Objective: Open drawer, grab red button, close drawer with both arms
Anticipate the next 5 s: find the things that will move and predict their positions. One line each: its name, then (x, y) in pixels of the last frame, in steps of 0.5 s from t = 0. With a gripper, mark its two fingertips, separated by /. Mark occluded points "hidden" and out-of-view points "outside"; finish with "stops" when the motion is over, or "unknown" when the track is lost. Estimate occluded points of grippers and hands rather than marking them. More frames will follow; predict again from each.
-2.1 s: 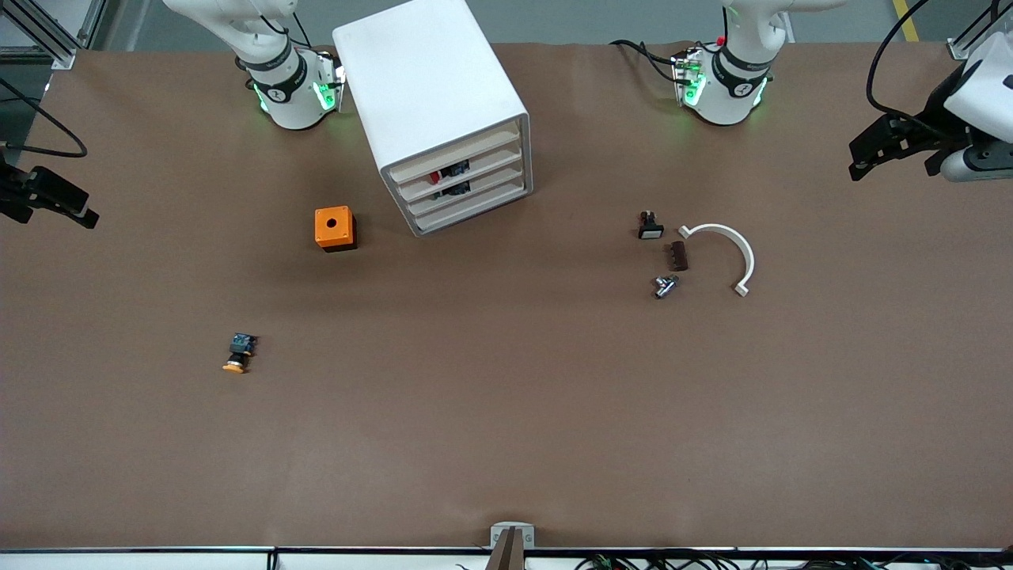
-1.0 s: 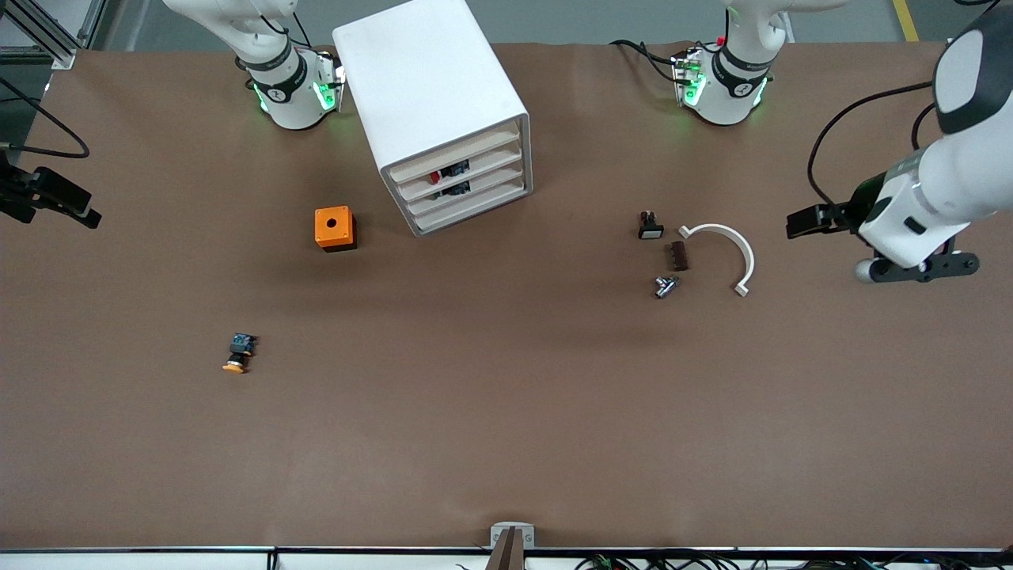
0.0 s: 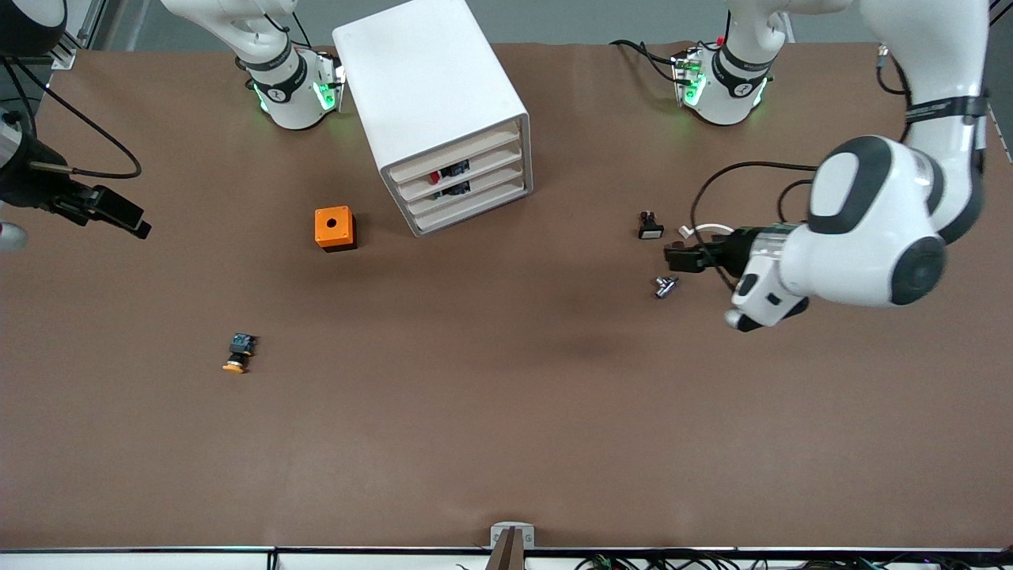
white drawer: (437, 124) (437, 124) (437, 124) (437, 124) (437, 124) (437, 124) (437, 124) (437, 124) (437, 124) (437, 124) (446, 145)
red push button: (449, 171) (449, 171) (449, 171) (449, 171) (449, 171) (449, 171) (449, 171) (449, 171) (449, 171) (449, 171) (459, 192)
robot's left gripper: (666, 254)/(709, 241) (621, 261)/(664, 243) (618, 273)/(657, 249) (617, 268)/(654, 239) (611, 262)/(638, 223) (579, 250)/(590, 207) (542, 230)/(542, 195) (507, 192)/(501, 169) (498, 180)/(491, 159) (490, 166)/(489, 161) (495, 180)/(493, 175)
robot's right gripper: (90, 221)/(146, 233) (114, 228)/(167, 241) (130, 231)/(178, 248) (135, 234)/(183, 251) (177, 239)/(220, 262) (214, 246)/(252, 274) (252, 245)/(289, 275) (266, 243)/(303, 274) (261, 245)/(296, 277) (279, 245)/(311, 279) (334, 245)/(362, 281)

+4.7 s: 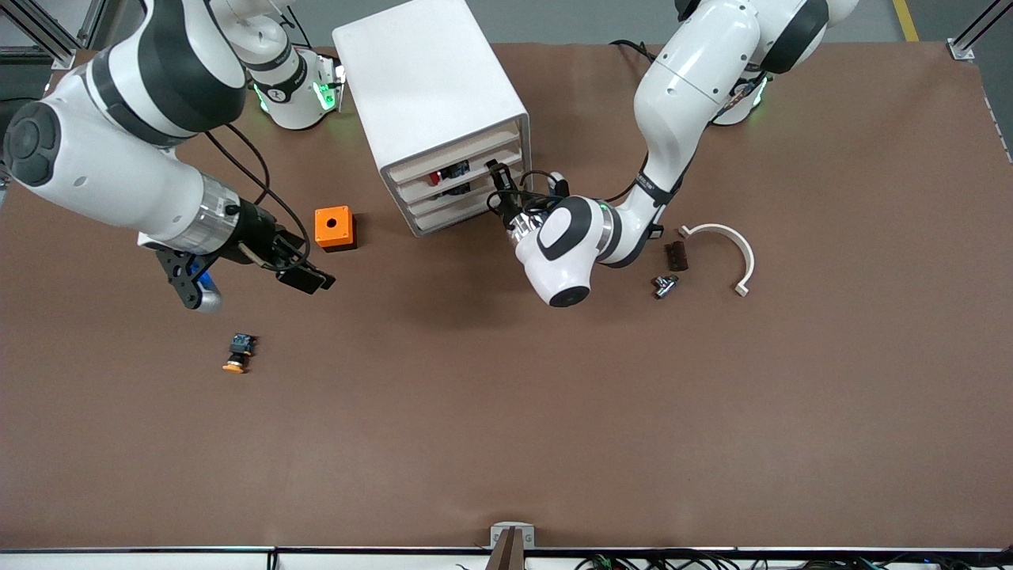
white drawer: (437, 124) (452, 158) (458, 170) (463, 181) (468, 192) stops
red push button: (449, 171) (465, 204) (471, 217) (477, 228) (482, 240) (483, 241) (483, 241) (477, 245) (413, 279) (321, 336) (287, 360)
robot's left gripper: (490, 167)/(489, 162) (505, 201)/(504, 196) (525, 232)/(524, 227) (548, 265)/(544, 239) (605, 293)/(601, 253) (634, 293)/(640, 244) (649, 288)/(667, 239) (661, 287)/(688, 241) (654, 280)/(694, 245) (614, 269)/(662, 249) (552, 263)/(600, 254)
robot's right gripper: (301, 246)/(330, 281) (350, 242)/(379, 278) (406, 233)/(436, 269) (438, 215)/(469, 249) (462, 219)/(490, 253) (473, 220)/(500, 251) (478, 226)/(495, 249) (481, 230)/(493, 245) (410, 272)/(426, 286) (312, 327)/(331, 335) (273, 357)/(292, 361)

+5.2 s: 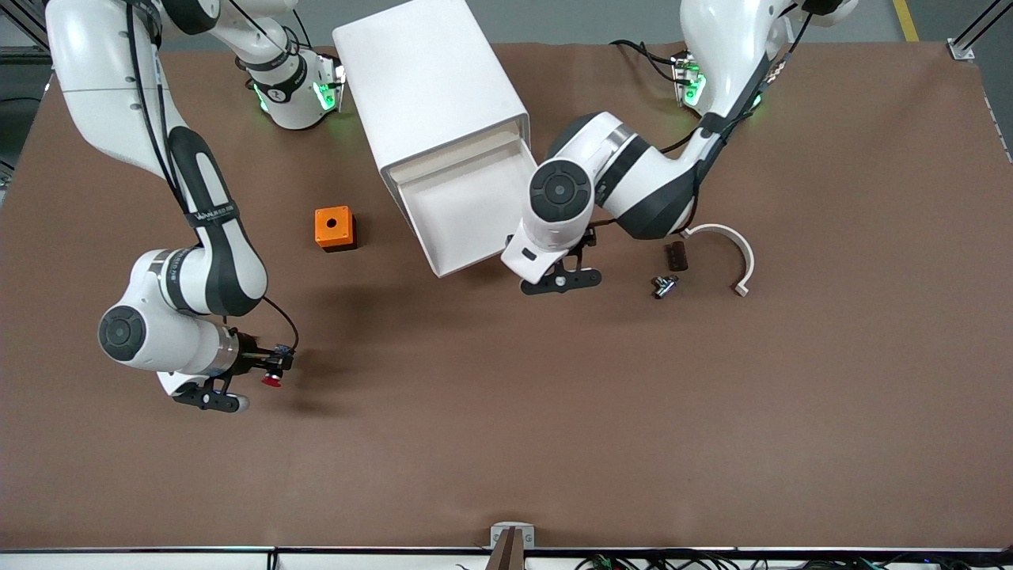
white drawer: (469, 193) (469, 193) (468, 193) (458, 171) (442, 137) (437, 124) stops
robot's left gripper: (526, 253)/(573, 246) (516, 267)/(563, 261) (497, 269)/(542, 265) (476, 246)/(518, 237) (456, 204)/(498, 195) (452, 192)/(492, 180) (510, 246)/(552, 223) (664, 282)/(706, 248) (790, 256)/(845, 230) (865, 201)/(933, 186) (857, 181)/(925, 173)
robot's right gripper: (269, 360)/(287, 363) (273, 350)/(291, 352) (266, 349)/(293, 352) (232, 366)/(273, 370) (172, 351)/(221, 353) (140, 308)/(192, 313) (103, 260)/(159, 265) (91, 240)/(147, 245) (87, 236)/(144, 241) (70, 234)/(125, 243) (75, 234)/(131, 241)

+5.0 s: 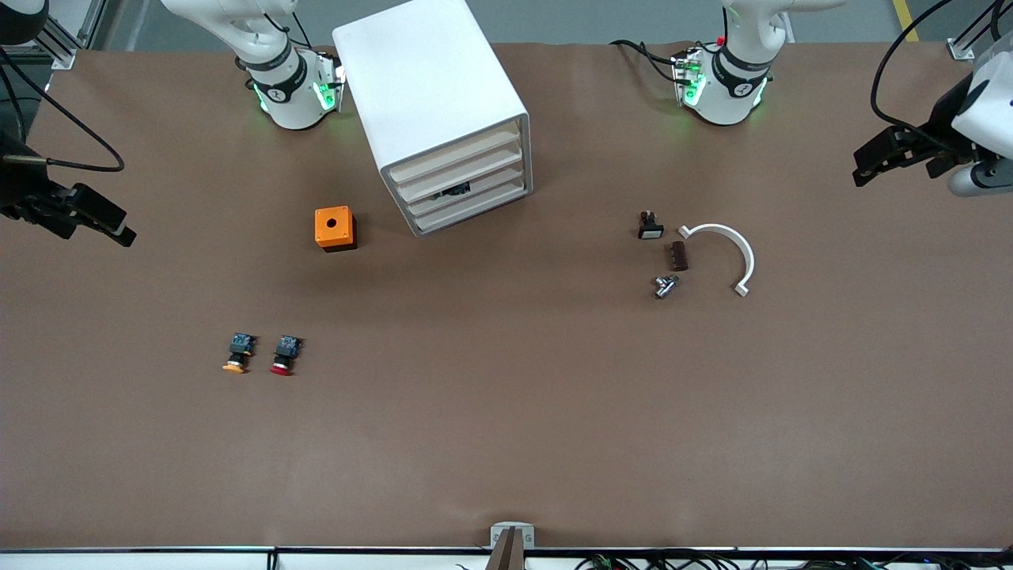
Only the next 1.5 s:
robot's left gripper: (858, 182)/(926, 174) (824, 172)/(888, 167) (833, 166)/(899, 160) (839, 166)/(906, 159)
robot's right gripper: (75, 234)/(131, 241) (70, 234)/(126, 240) (60, 225)/(121, 232) (55, 224)/(116, 231)

